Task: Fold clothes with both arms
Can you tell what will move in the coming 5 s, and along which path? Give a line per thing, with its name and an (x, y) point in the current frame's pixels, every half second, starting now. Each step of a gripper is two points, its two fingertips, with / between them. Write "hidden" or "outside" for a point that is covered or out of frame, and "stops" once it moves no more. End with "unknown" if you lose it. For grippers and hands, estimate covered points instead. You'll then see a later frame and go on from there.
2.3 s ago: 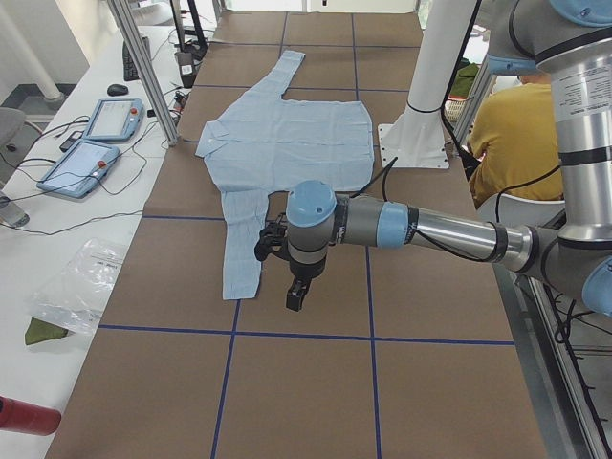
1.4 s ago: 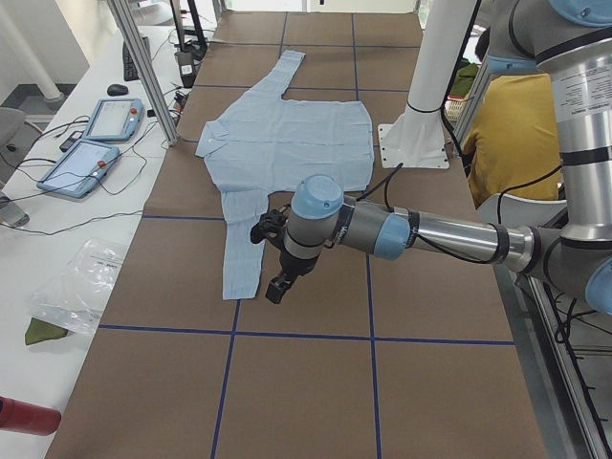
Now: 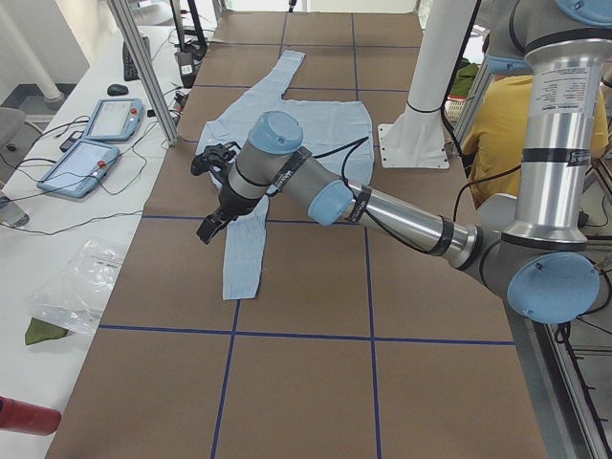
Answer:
robot's right gripper: (291, 13)/(291, 6) (290, 30)/(292, 24) (290, 41)/(293, 36) (293, 50)/(295, 44) (297, 55)/(298, 50) (299, 56)/(301, 51) (299, 58)/(300, 54) (299, 56)/(299, 56) (293, 52)/(293, 52) (273, 46)/(273, 46) (251, 63)/(251, 63)

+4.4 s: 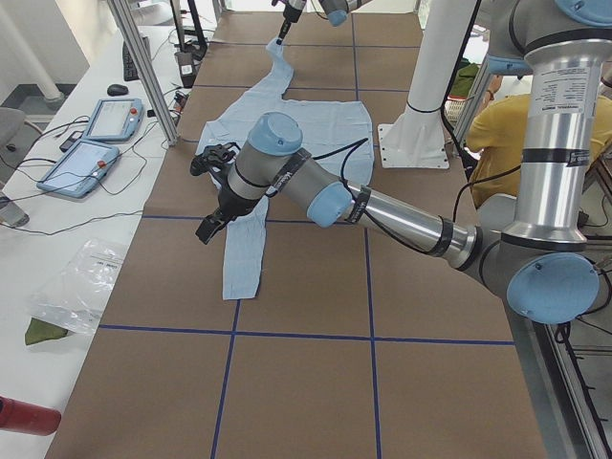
robot's left gripper: (204, 240)/(230, 220) (204, 240)/(230, 220) (204, 241)/(230, 220) (205, 241)/(230, 220) (205, 241)/(230, 220) (204, 241)/(230, 220) (206, 233)/(231, 213) (217, 242)/(240, 223) (231, 270)/(248, 248) (239, 280)/(247, 260) (243, 289)/(250, 270)
robot's right gripper: (279, 46)/(279, 46) (255, 58)/(255, 58) (245, 83)/(245, 83) (254, 120)/(254, 120) (257, 139)/(257, 136) (253, 138)/(256, 125) (237, 109)/(245, 97) (247, 53)/(250, 45) (273, 16)/(271, 9) (282, 10)/(278, 3) (283, 10)/(279, 3)

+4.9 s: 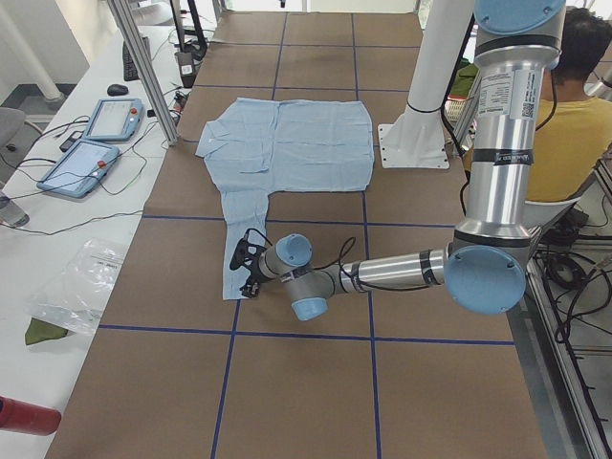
light blue shirt: (281, 160) (281, 160) (281, 160) (281, 160) (281, 160) (281, 159) (282, 156) (284, 152) (285, 150) stops
robot's left gripper: (243, 289)/(250, 269) (246, 292)/(253, 273) (249, 297)/(256, 278) (250, 297)/(257, 280) (252, 292)/(255, 284) (253, 283)/(253, 282) (249, 236)/(249, 235) (241, 160)/(241, 160) (253, 112)/(253, 112) (263, 97)/(263, 97) (271, 103)/(271, 103)

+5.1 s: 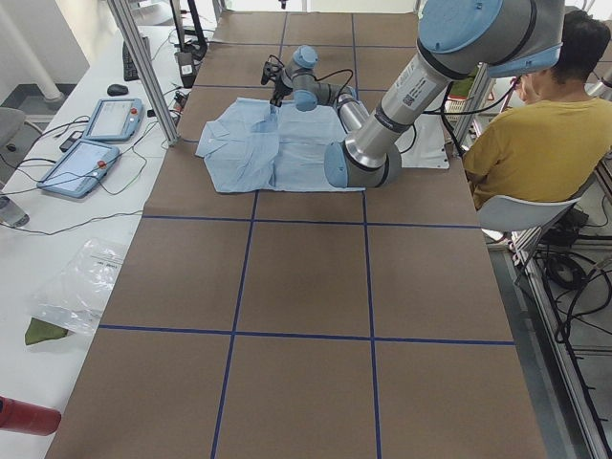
robot's left gripper: (272, 103)/(272, 103) (275, 109)/(276, 104) (276, 110)/(282, 94) (284, 121)/(293, 105) (301, 140)/(311, 122) (328, 166)/(332, 147) (348, 185)/(349, 168) (356, 190)/(356, 174) (362, 191)/(362, 180) (364, 189)/(364, 183) (364, 179)/(364, 179)
robot's right gripper: (284, 11)/(281, 4) (283, 11)/(280, 4) (283, 10)/(281, 3) (289, 25)/(290, 18) (310, 59)/(313, 52) (329, 78)/(332, 69) (332, 79)/(335, 70) stops

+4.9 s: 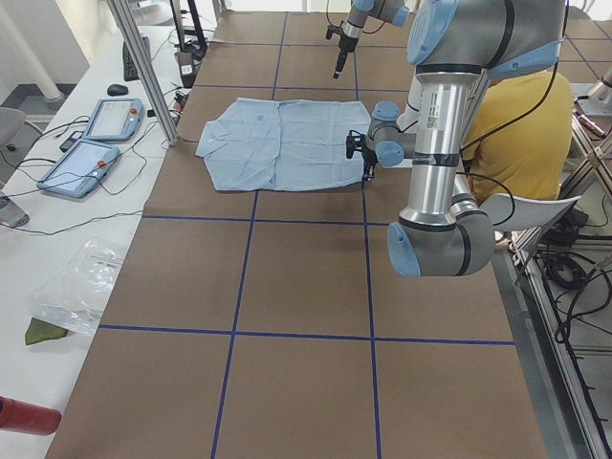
light blue shirt: (287, 145) (287, 145) (286, 145) (286, 144) (286, 144) (286, 144) (286, 144) (289, 143) (296, 138) (303, 134) (298, 139)
robot's left gripper: (364, 180)/(364, 180) (363, 177)/(363, 177) (360, 174)/(360, 174) (361, 171)/(361, 171) (361, 170)/(361, 170) (361, 169)/(361, 169) (361, 168)/(361, 168) (360, 168)/(360, 168) (362, 155)/(362, 155) (383, 116)/(383, 116) (363, 114)/(363, 114)
robot's right gripper: (335, 80)/(337, 71) (341, 80)/(343, 73) (348, 92)/(349, 86) (349, 102)/(350, 97) (353, 105)/(354, 99) (356, 105)/(356, 101) (357, 105)/(357, 102) (357, 104)/(357, 103) (359, 93)/(359, 93) (369, 59)/(369, 59) (354, 51)/(354, 51)

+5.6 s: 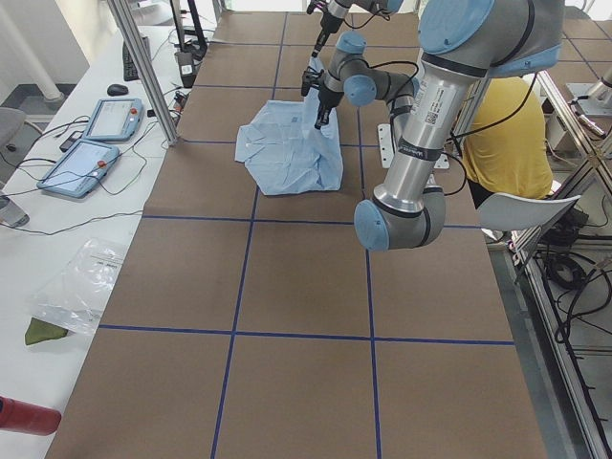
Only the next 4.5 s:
robot's left gripper: (306, 131)/(306, 131) (277, 146)/(277, 146) (256, 166)/(256, 166) (246, 172)/(246, 171) (247, 174)/(251, 166) (269, 178)/(277, 161) (302, 184)/(307, 166) (309, 189)/(311, 175) (312, 193)/(314, 179) (320, 185)/(321, 181)
robot's right gripper: (305, 59)/(305, 59) (275, 76)/(275, 76) (261, 88)/(261, 88) (258, 89)/(258, 89) (257, 92)/(261, 85) (260, 90)/(265, 79) stops

